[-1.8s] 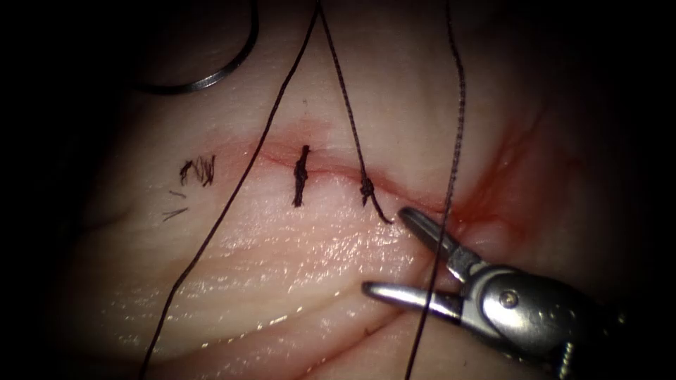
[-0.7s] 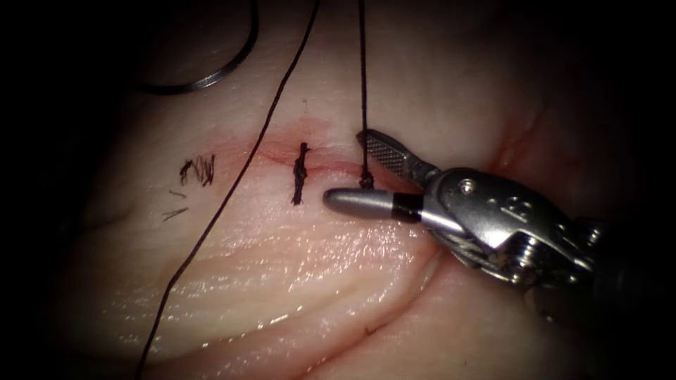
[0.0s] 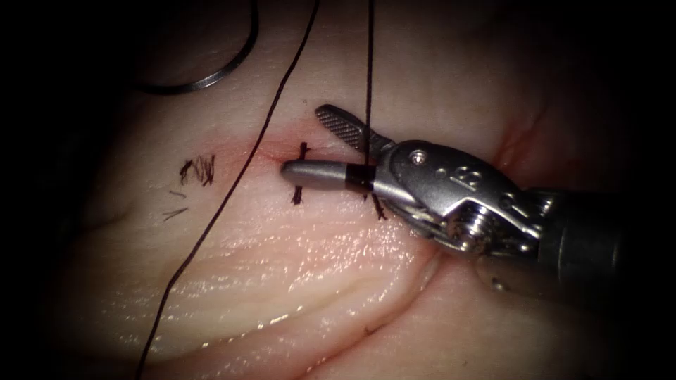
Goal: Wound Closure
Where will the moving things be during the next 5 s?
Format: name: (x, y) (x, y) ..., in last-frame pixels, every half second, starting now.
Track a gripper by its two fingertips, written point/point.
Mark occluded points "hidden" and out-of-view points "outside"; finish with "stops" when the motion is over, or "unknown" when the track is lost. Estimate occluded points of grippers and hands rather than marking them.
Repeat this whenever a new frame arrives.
short black suture thread: (370, 79) (371, 79) (402, 75) (434, 72) (460, 69) (464, 71) (468, 45) (508, 90) (491, 156) (459, 220) (435, 280)
left gripper: outside outside outside outside outside outside outside outside (568, 59)/(562, 68) (477, 94)/(478, 192) (388, 146)/(393, 312)
right gripper: (317, 110)/(281, 170) (309, 103)/(274, 163) (404, 124)/(379, 166) (499, 145)/(485, 169) (571, 163)/(566, 172) (555, 170)/(549, 179) (579, 177)/(574, 186) (533, 198)/(528, 209) (505, 209)/(501, 220) (491, 214)/(487, 226) (501, 211)/(497, 223)

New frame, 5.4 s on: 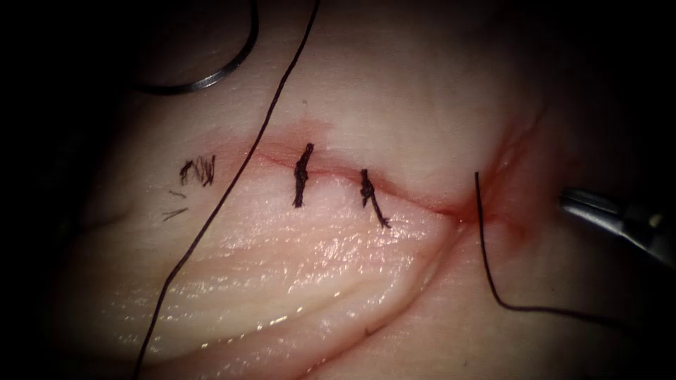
curved suture needle: (217, 69) (217, 69) (217, 69) (217, 69) (213, 63) (197, 36) (182, 8) (297, 19) (389, 77) (378, 109) (387, 114)
long black suture thread: (237, 186) (237, 186) (237, 186) (237, 186) (233, 186) (216, 186) (199, 186) (287, 198) (372, 209) (393, 216) (408, 215)
short black suture thread: (507, 301) (525, 293) (531, 292) (535, 289) (538, 288) (541, 287) (544, 286) (508, 244) (486, 244) (491, 240) (491, 240)
left gripper: outside outside (168, 32)/(211, 211) (188, 30)/(217, 102) (169, 52)/(183, 96) (171, 38)/(179, 66) (172, 23)/(175, 36) (277, 42)/(286, 49) (354, 88)/(361, 93) (339, 117)/(348, 129) (341, 128)/(351, 141)
right gripper: (565, 192)/(561, 204) (563, 194)/(559, 206) (574, 129)/(570, 141) (519, 117)/(510, 143) (500, 117)/(479, 181) (493, 135)/(479, 175) (485, 153)/(480, 168) (405, 221)/(399, 243) (389, 174)/(357, 249) (437, 68)/(404, 111) (444, 64)/(393, 108)

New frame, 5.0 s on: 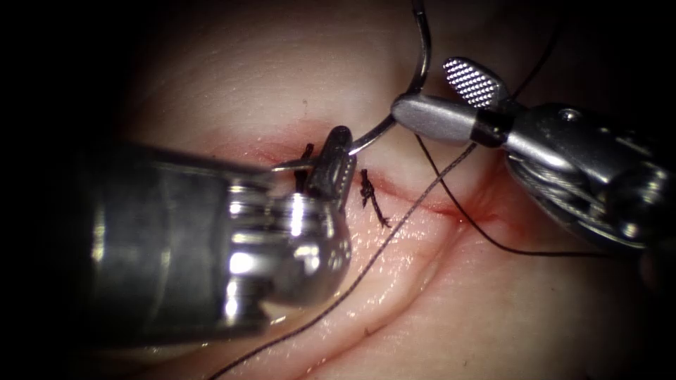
curved suture needle: (387, 114) (393, 119) (407, 126) (427, 132) (449, 136) (461, 145) (439, 151) (431, 146) (443, 147) (456, 149) (468, 151)
long black suture thread: (408, 215) (426, 229) (445, 233) (458, 231) (462, 229) (463, 229) (444, 223) (424, 217) (427, 218) (430, 218) (433, 218)
left gripper: (341, 128)/(351, 141) (344, 130)/(352, 144) (333, 107)/(380, 199) (337, 86)/(410, 242) (377, 94)/(417, 213) (396, 114)/(416, 201) (456, 177)/(461, 199) (444, 174)/(452, 186) (436, 196)/(447, 216) (428, 218)/(442, 246) (420, 240)/(437, 277)
right gripper: (444, 64)/(393, 108) (407, 73)/(375, 94) (404, 76)/(383, 90) (425, 75)/(409, 94) (446, 74)/(435, 101) (454, 77)/(447, 112) (434, 83)/(428, 120) (445, 59)/(414, 157) (458, 68)/(433, 143) (471, 77)/(452, 128) (484, 87)/(471, 114)

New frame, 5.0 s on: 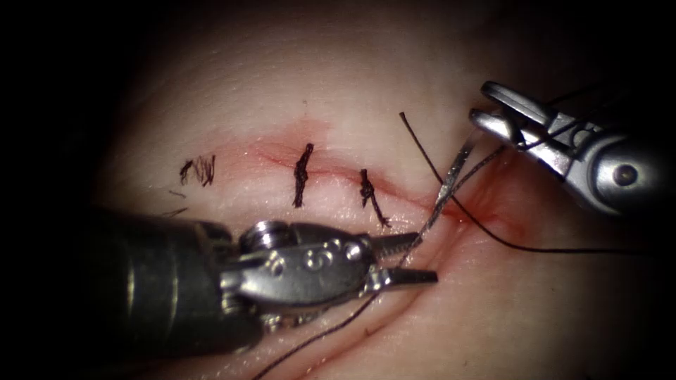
curved suture needle: (468, 151) (467, 142) (455, 136) (431, 142) (425, 153) (419, 165) (415, 171) (417, 182) (428, 184) (422, 181) (394, 200)
long black suture thread: (433, 218) (454, 227) (464, 225) (459, 224) (452, 231) (431, 236) (431, 241) (436, 248) (440, 249) (437, 249) (427, 258)
short black suture thread: (487, 232) (489, 235) (490, 238) (483, 242) (481, 242) (477, 243) (477, 245) (477, 245) (480, 245) (478, 243) (468, 244)
left gripper: (420, 240)/(437, 277) (431, 261)/(436, 280) (438, 272)/(439, 289) (440, 260)/(454, 308) (418, 211)/(443, 271) (377, 222)/(384, 242) (375, 235)/(382, 256) (375, 237)/(384, 264) (373, 237)/(383, 264) stops
right gripper: (484, 87)/(471, 114) (485, 82)/(470, 109) (472, 84)/(457, 109) (444, 97)/(431, 118) (433, 109)/(421, 130) (428, 120)/(416, 141) (425, 130)/(412, 151) (426, 146)/(413, 165) (438, 142)/(425, 163) (432, 143)/(419, 162) (403, 162)/(390, 179)

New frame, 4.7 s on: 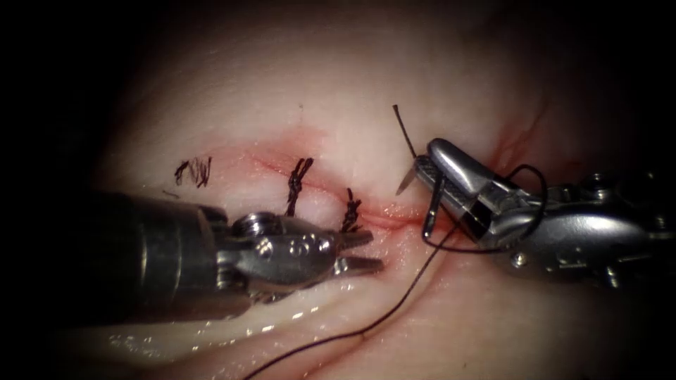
curved suture needle: (419, 179) (383, 209) (367, 218) (359, 217) (351, 215) (362, 215) (384, 205) (386, 191) (391, 170) (392, 153) (387, 159)
long black suture thread: (436, 249) (421, 263) (411, 269) (404, 270) (397, 270) (407, 268) (428, 253) (431, 244) (418, 231) (423, 224) (423, 219)
short black suture thread: (477, 243) (460, 243) (448, 246) (442, 248) (436, 247) (447, 248) (452, 244) (456, 241) (468, 243) stops
left gripper: (373, 236)/(382, 264) (368, 236)/(376, 266) (363, 239)/(371, 269) (361, 238)/(371, 269) (361, 234)/(373, 265) (349, 233)/(361, 268) (364, 225)/(375, 261) (373, 232)/(385, 264) (347, 246)/(359, 278) (350, 247)/(361, 280) (348, 255)/(363, 287)
right gripper: (430, 144)/(417, 161) (390, 171)/(378, 187) (372, 186)/(361, 200) (362, 189)/(353, 203) (354, 189)/(345, 204) (365, 190)/(356, 206) (390, 178)/(379, 195) (382, 165)/(374, 185) (386, 137)/(379, 159) (386, 108)/(379, 128) (377, 114)/(372, 130)

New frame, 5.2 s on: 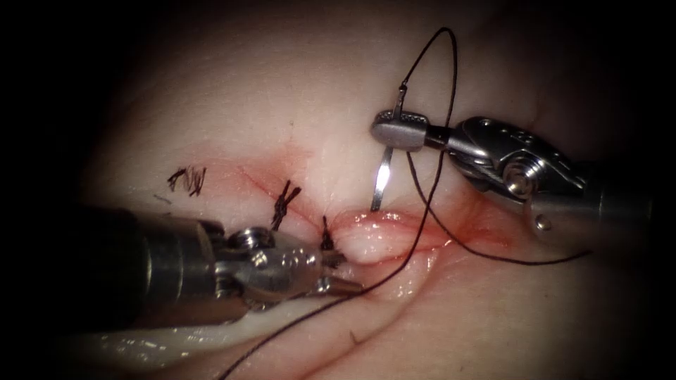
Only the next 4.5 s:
curved suture needle: (387, 161) (394, 164) (391, 200) (393, 214) (396, 212) (395, 210) (395, 210) (393, 208) (394, 214) (393, 243)
long black suture thread: (425, 217) (440, 215) (439, 227) (437, 232) (432, 230) (430, 229) (430, 229) (427, 229) (420, 230) (416, 243)
short black suture thread: (463, 245) (474, 234) (470, 243) (466, 244) (465, 240) (465, 239) (465, 239) (465, 239) (469, 241) (470, 247)
left gripper: (345, 259)/(362, 289) (357, 261)/(373, 292) (356, 264)/(377, 296) (355, 259)/(373, 293) (355, 254)/(369, 290) (353, 254)/(366, 289) (352, 253)/(365, 289) (352, 253)/(365, 289) (353, 254)/(367, 291) (356, 259)/(370, 298)
right gripper: (377, 117)/(371, 131) (383, 108)/(378, 119) (376, 159)/(370, 168) (363, 179)/(353, 199) (370, 153)/(356, 190) (408, 142)/(396, 190) (397, 118)/(384, 163) (384, 118)/(376, 139) (381, 129)/(372, 144) (372, 171)/(362, 185)

